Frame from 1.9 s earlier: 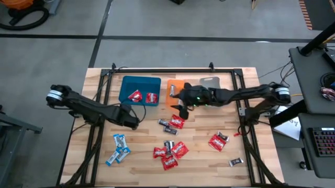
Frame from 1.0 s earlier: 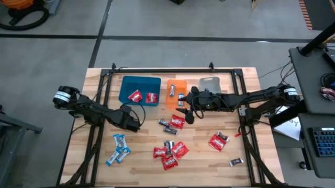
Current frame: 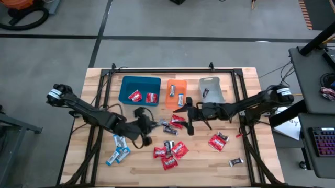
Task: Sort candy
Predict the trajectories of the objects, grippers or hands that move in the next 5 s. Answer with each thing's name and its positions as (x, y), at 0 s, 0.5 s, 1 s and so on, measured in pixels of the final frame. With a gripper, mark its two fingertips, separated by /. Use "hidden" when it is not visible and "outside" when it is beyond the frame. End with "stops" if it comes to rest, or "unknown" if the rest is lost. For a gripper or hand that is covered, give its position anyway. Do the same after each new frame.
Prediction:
blue and white candy bar: (156, 125) (167, 130) (170, 130) (172, 117) (173, 102) (174, 94) (176, 92) stops
robot's left gripper: (160, 125)/(160, 125) (168, 131)/(168, 132) (170, 129)/(170, 131) (160, 117)/(162, 123) (144, 114)/(147, 120) (142, 122)/(144, 127) (150, 127)/(151, 133) (162, 120)/(163, 126) (162, 120)/(163, 125) (162, 123)/(162, 124) (162, 124)/(162, 124)
robot's right gripper: (173, 121)/(172, 112) (172, 132)/(169, 123) (170, 130)/(169, 129) (169, 116)/(169, 115) (178, 86)/(179, 85) (176, 88)/(180, 83) (176, 98)/(179, 92) (180, 105)/(182, 98) (180, 107)/(182, 100) (180, 108)/(182, 101) (181, 116)/(182, 109)

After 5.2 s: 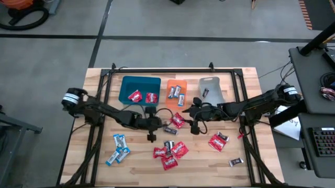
dark brown candy bar: (162, 125) (161, 125) (160, 125) (161, 125) (160, 126) (164, 122) (167, 123) (168, 124) (168, 123) (181, 96) (177, 82)
robot's left gripper: (161, 124)/(161, 124) (155, 125)/(155, 125) (157, 124)/(158, 129) (156, 124)/(158, 127) (158, 126)/(158, 127) (163, 123)/(163, 124) (165, 126)/(165, 127) (165, 125)/(165, 127) (164, 123)/(165, 127) (153, 111)/(154, 117) (143, 98)/(145, 103)
robot's right gripper: (181, 120)/(182, 113) (182, 122)/(182, 115) (182, 122)/(182, 115) (182, 122)/(182, 115) (182, 124)/(182, 117) (173, 126)/(172, 119) (168, 126)/(168, 119) (168, 124)/(168, 122) (169, 122)/(169, 120) (184, 94)/(184, 93) (180, 80)/(181, 79)

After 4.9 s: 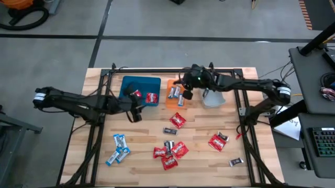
dark brown candy bar: (177, 82) hidden hidden hidden hidden (210, 86) (210, 86) hidden hidden hidden hidden
blue and white candy bar: (122, 142) (122, 142) (122, 142) (122, 142) (122, 142) (122, 142) hidden hidden hidden hidden (154, 125)
robot's left gripper: (145, 99)/(147, 104) (136, 96)/(138, 101) (141, 89)/(143, 95) (143, 86)/(145, 91) (137, 92)/(139, 96) (120, 130)/(124, 133) (121, 136)/(127, 138) (121, 138)/(127, 140) (124, 138)/(127, 139) (135, 132)/(135, 132) (161, 123)/(161, 123)
robot's right gripper: (180, 81)/(180, 80) (190, 77)/(190, 75) (211, 82)/(211, 81) (211, 85)/(213, 83) (207, 78)/(210, 75) (202, 81)/(206, 77) (200, 80)/(204, 76) (202, 84)/(205, 80) (202, 85)/(206, 81) (200, 87)/(204, 82) (185, 99)/(185, 94)

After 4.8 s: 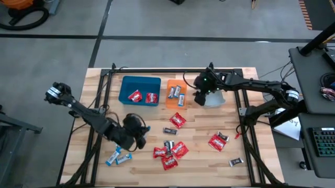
blue and white candy bar: (146, 132) (163, 117) (171, 112) (176, 112) (177, 106) (179, 93) (175, 96) (176, 97) stops
robot's left gripper: (149, 128)/(149, 128) (168, 117)/(168, 117) (176, 111)/(176, 111) (180, 109)/(180, 109) (179, 106)/(178, 108) (159, 104)/(160, 107) (141, 112)/(143, 115) (152, 118)/(152, 122) (168, 123)/(168, 127) (169, 126)/(169, 131) (168, 129)/(167, 134)
robot's right gripper: (192, 94)/(194, 90) (178, 105)/(177, 99) (178, 110)/(176, 104) (178, 112)/(177, 109) (176, 107)/(176, 107) (177, 93)/(178, 93) (172, 95)/(173, 91) (179, 100)/(180, 95) (188, 108)/(188, 103) (191, 112)/(192, 106) (191, 112)/(192, 107)

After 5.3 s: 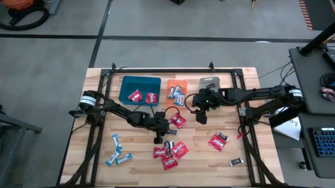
dark brown candy bar: (171, 132) (170, 128) (174, 120) (178, 115) (179, 113) (180, 111) (182, 108) (183, 106) hidden hidden hidden
robot's left gripper: (167, 130)/(167, 133) (169, 127)/(169, 128) (173, 115)/(173, 117) (176, 114)/(176, 116) (177, 113)/(177, 114) (180, 113)/(181, 115) (180, 112)/(181, 115) (175, 112)/(175, 117) (160, 105)/(162, 110) (161, 108)/(163, 112) (160, 110)/(161, 115)
robot's right gripper: (191, 112)/(192, 107) (185, 118)/(184, 112) (183, 121)/(182, 114) (182, 119)/(181, 112) (182, 117)/(182, 110) (181, 117)/(181, 112) (181, 115)/(181, 113) (182, 104)/(183, 104) (208, 83)/(209, 83) (208, 85)/(211, 84) (197, 89)/(202, 86)

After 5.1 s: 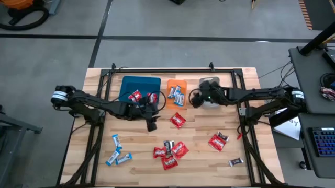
red candy packet: (177, 120) (177, 120) (177, 120) (176, 120) (176, 119) (174, 119) (172, 121) (171, 121) (170, 122) (166, 116) (148, 94)
robot's left gripper: (158, 111)/(160, 116) (156, 111)/(157, 116) (156, 111)/(157, 116) (157, 111)/(158, 116) (164, 116)/(164, 121) (166, 119)/(166, 124) (169, 119)/(170, 125) (168, 118)/(169, 125) (170, 121)/(170, 121) (166, 115)/(166, 116) (145, 94)/(145, 94)
robot's right gripper: (192, 94)/(197, 91) (184, 117)/(187, 113) (180, 122)/(184, 118) (179, 122)/(182, 118) (182, 120)/(182, 120) (178, 120)/(178, 120) (177, 121)/(177, 121) (176, 121)/(176, 121) (174, 120)/(174, 120) (174, 118)/(176, 113) (178, 115)/(180, 108)

